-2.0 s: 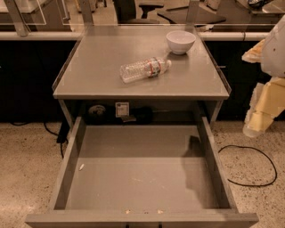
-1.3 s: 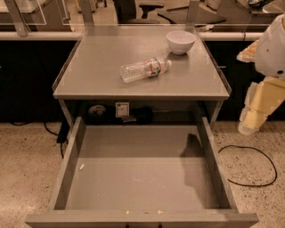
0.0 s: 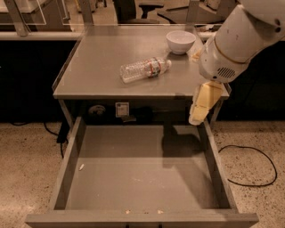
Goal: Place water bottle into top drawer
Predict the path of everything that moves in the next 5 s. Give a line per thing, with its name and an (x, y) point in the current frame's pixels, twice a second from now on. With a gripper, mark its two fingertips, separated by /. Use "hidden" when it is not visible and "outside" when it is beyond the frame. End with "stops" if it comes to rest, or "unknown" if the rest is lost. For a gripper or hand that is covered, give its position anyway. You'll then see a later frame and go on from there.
robot gripper: (194, 122)/(192, 57) (182, 119)/(178, 56) (171, 115)/(164, 56) (161, 112)/(153, 55) (155, 107)/(146, 52) (156, 107)/(146, 52) (157, 109)/(147, 55) (152, 105)/(141, 54) (150, 98)/(137, 48) (149, 89)/(135, 40) (148, 81)/(132, 33)

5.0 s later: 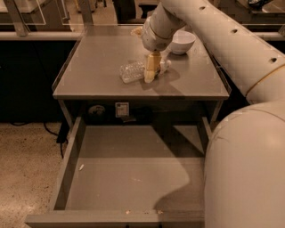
clear plastic water bottle: (145, 70) (145, 70) (145, 70) (145, 70) (145, 70) (145, 70) (145, 70) (145, 69) (145, 69) (144, 68) (149, 61)
robot gripper: (148, 81)/(132, 33) (147, 80)/(130, 34) (147, 82)/(131, 37) (148, 84)/(134, 41) (148, 86)/(136, 47) (146, 85)/(135, 51) (142, 81)/(137, 61) (141, 78)/(137, 62) (141, 77)/(138, 61) (140, 76)/(137, 60) (145, 70)/(141, 53)

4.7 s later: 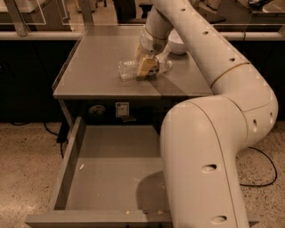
clear plastic water bottle: (144, 68) (151, 58) (157, 49) (165, 54) (166, 55) (172, 56) (184, 58) (196, 70) (199, 90) (200, 92) (199, 112)
robot gripper: (140, 75)/(137, 60) (147, 67)/(142, 50) (154, 59)/(148, 39) (162, 64)/(155, 43) (164, 65)/(157, 43) (170, 67)/(162, 44) (182, 72)/(172, 45) (193, 86)/(183, 57) (199, 105)/(190, 79) (199, 107)/(190, 80) (199, 126)/(189, 101)

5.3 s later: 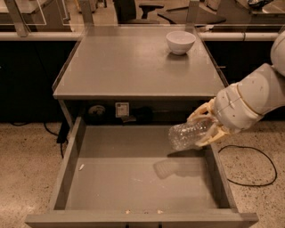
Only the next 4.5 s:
clear plastic water bottle: (199, 131) (184, 148) (158, 164) (150, 173) (150, 177) (156, 177) (159, 178) stops
robot gripper: (198, 144)/(187, 121) (186, 161)/(174, 138) (162, 176)/(149, 155) (154, 184)/(143, 162) (154, 186)/(145, 166) (159, 187)/(151, 167) (161, 188)/(154, 168) stops

